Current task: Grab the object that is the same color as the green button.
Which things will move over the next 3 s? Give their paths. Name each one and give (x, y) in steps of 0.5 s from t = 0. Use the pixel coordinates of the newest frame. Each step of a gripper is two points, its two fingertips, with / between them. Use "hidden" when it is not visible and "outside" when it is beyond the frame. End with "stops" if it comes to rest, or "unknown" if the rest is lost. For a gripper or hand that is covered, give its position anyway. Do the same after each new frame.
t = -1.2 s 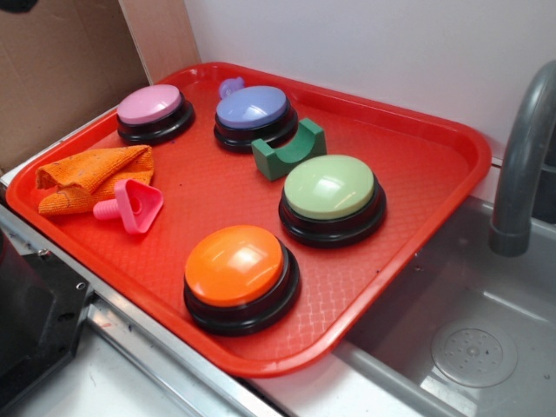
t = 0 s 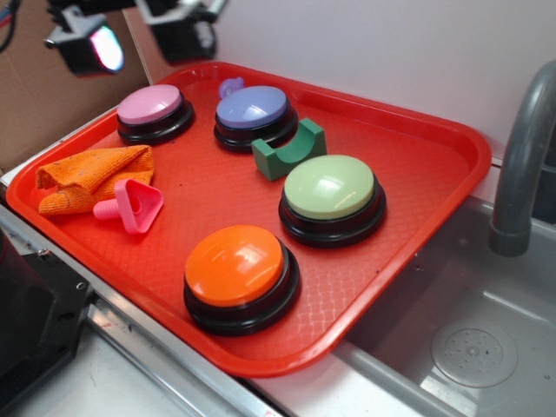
green arch block: (289, 149) (289, 149) (293, 149) (297, 149) (294, 152) (277, 147) (251, 109)
robot's right gripper: (123, 85)/(196, 74) (191, 117)/(263, 99) (221, 155)/(285, 135) (247, 170)/(293, 151) (255, 170)/(286, 157) (242, 146)/(272, 143) (190, 67)/(216, 70)

